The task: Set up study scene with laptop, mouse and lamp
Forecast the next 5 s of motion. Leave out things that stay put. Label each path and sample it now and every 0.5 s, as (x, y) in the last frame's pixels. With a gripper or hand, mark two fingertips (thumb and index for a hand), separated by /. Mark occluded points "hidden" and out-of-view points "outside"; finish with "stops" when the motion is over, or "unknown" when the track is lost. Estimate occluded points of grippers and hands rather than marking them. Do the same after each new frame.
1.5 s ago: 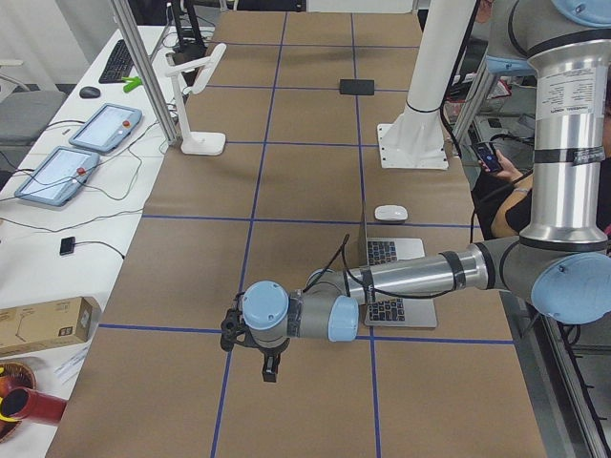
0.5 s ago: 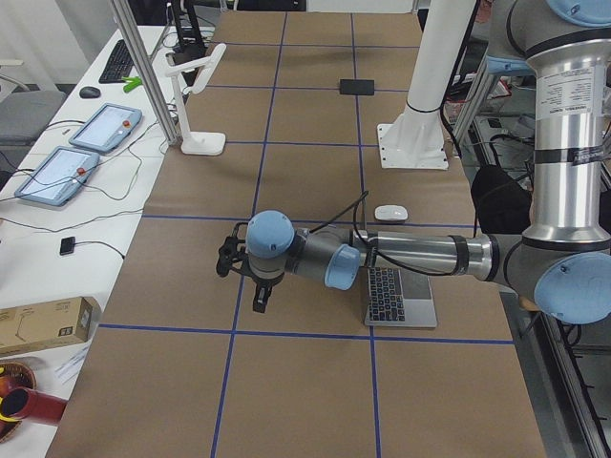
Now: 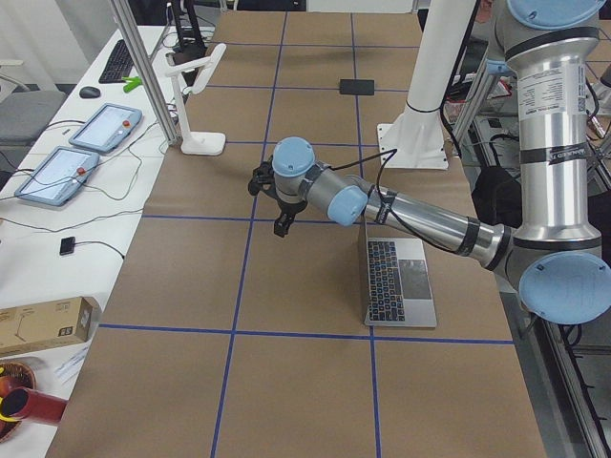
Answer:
robot's left gripper: (284, 233)/(299, 207) (310, 201)/(329, 180) (325, 193)/(348, 176) (333, 208)/(358, 194) (344, 213)/(369, 198) (351, 212)/(375, 196) (354, 213)/(379, 199) (359, 218)/(383, 207) (360, 217)/(380, 209) (359, 218)/(377, 213) (362, 220)/(377, 216)

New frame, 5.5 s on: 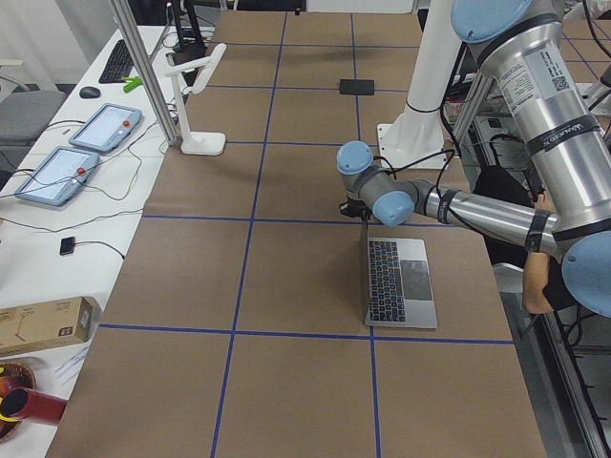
grey laptop: (395, 278) (390, 271) (385, 264) (373, 254) (354, 241) (330, 221) (306, 200) (288, 183) (289, 175) (290, 169) (286, 169)
robot's left gripper: (363, 219)/(369, 218) (359, 218)/(360, 218) (350, 216)/(352, 216) (341, 201)/(343, 201) (324, 186)/(326, 186) (298, 163)/(300, 163) (277, 140)/(278, 140) (267, 116)/(269, 117) (275, 110)/(276, 110) (274, 112)/(275, 112) (265, 115)/(267, 115)

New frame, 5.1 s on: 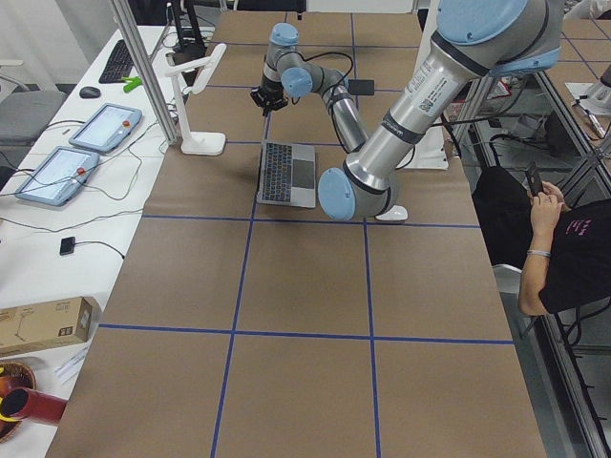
robot's left gripper: (265, 116)/(266, 116) (265, 117)/(266, 118) (269, 117)/(270, 117) (269, 116)/(271, 117) (265, 114)/(275, 117) (266, 104)/(284, 109) (273, 124)/(298, 126) (275, 175)/(300, 168) (278, 218)/(302, 205) (281, 231)/(300, 214) (283, 233)/(299, 213)
robot's right gripper: (300, 18)/(299, 10) (299, 18)/(298, 10) (299, 18)/(298, 10) (299, 18)/(298, 10) (298, 18)/(298, 10) (298, 18)/(298, 10) (300, 19)/(299, 11) (316, 32)/(313, 25) (336, 52)/(332, 46) (344, 60)/(342, 53) (347, 63)/(346, 56)

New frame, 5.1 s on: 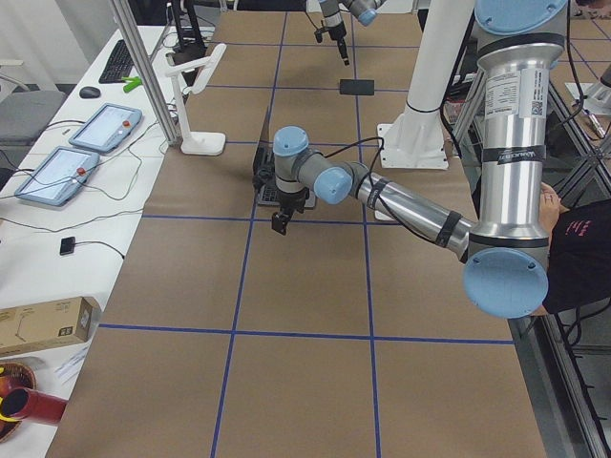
black mouse pad: (357, 87) (357, 87) (357, 87) (357, 87) (357, 87) (357, 87) (358, 87) (359, 88) (353, 86) (339, 83) (325, 80)
robot's left gripper: (283, 233)/(300, 214) (283, 234)/(300, 214) (283, 235)/(300, 215) (283, 234)/(300, 215) (282, 233)/(299, 214) (282, 235)/(299, 216) (282, 235)/(300, 216) (282, 235)/(300, 216) (282, 235)/(299, 216) (283, 234)/(299, 214) (293, 225)/(300, 202)
robot's right gripper: (348, 64)/(347, 57) (350, 73)/(348, 66) (349, 78)/(347, 72) (350, 79)/(349, 72) (351, 80)/(350, 74) (352, 81)/(351, 77) (352, 81)/(351, 77) (353, 81)/(352, 79) (353, 79)/(352, 78) (344, 73)/(344, 73) (322, 69)/(322, 68)

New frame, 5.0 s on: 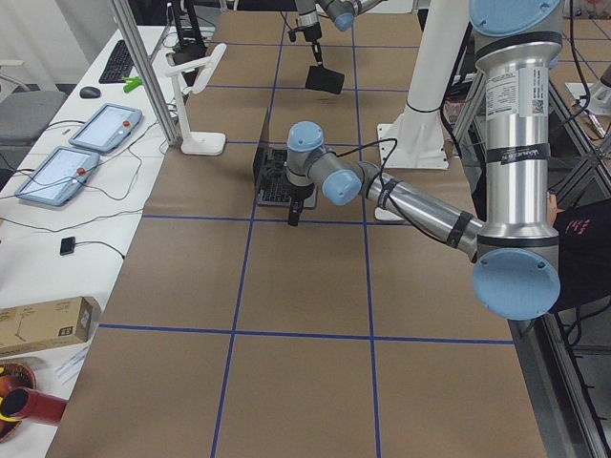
black mouse pad: (325, 80) (309, 83) (293, 86) (281, 93) (281, 110) (281, 125) stops
hand on the right: outside outside outside (511, 204)/(510, 185) (526, 198)/(529, 186) (539, 194)/(545, 188) (538, 193)/(543, 188) (538, 193)/(540, 188) (537, 193)/(538, 183) (536, 193)/(537, 186) (536, 194)/(538, 188)
robot's left gripper: (294, 225)/(300, 202) (320, 226)/(320, 203) (348, 220)/(345, 199) (380, 215)/(375, 196) (393, 213)/(389, 194) (393, 214)/(389, 196) (392, 218)/(389, 199) stops
robot's right gripper: (322, 69)/(322, 68) (302, 70)/(302, 70) (288, 74)/(288, 73) (276, 78)/(276, 78) (274, 84)/(273, 84) (275, 86)/(273, 80) (277, 84)/(271, 72) stops

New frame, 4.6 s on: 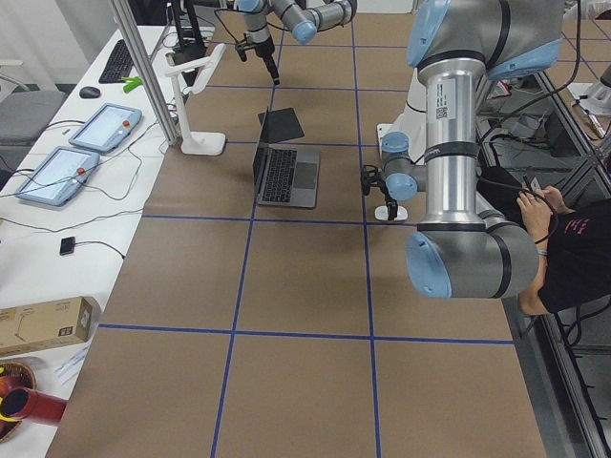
white computer mouse: (390, 213) (390, 211) (390, 210) (390, 209) (390, 208) (390, 206) (389, 199) (379, 186) (361, 166) (337, 140) (320, 127)
robot's left gripper: (391, 219)/(388, 201) (390, 218)/(388, 201) (390, 217)/(388, 201) (390, 216)/(388, 203) (390, 215)/(388, 202) (391, 214)/(389, 201) (389, 207)/(388, 194) (381, 196)/(379, 183) (361, 169)/(361, 157) (335, 147)/(336, 135) (319, 134)/(320, 122)

